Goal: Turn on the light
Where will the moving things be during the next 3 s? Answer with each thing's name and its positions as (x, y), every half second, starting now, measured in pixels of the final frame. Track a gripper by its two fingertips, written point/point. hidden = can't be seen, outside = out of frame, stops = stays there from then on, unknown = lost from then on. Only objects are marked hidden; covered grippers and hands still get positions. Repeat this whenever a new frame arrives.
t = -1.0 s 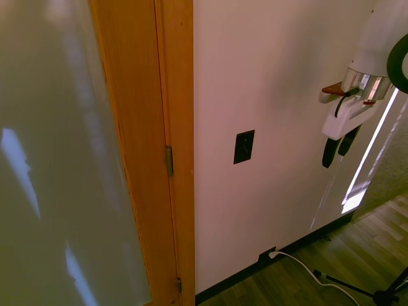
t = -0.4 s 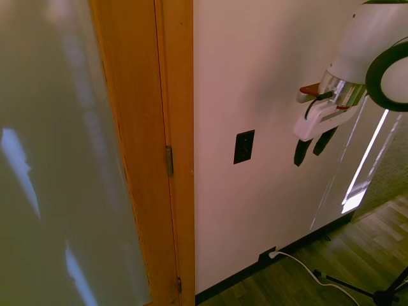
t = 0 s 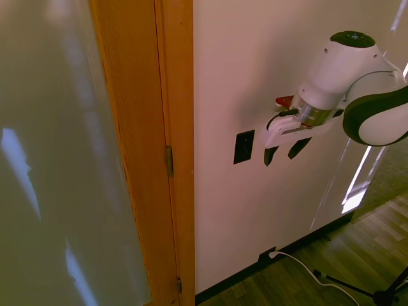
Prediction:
robot gripper: (266, 166)/(290, 159) (253, 161)/(277, 155) (237, 161)/(261, 154) (239, 160)/(255, 156) (242, 159)/(249, 157) (244, 156)/(247, 156) (245, 147)/(247, 147)

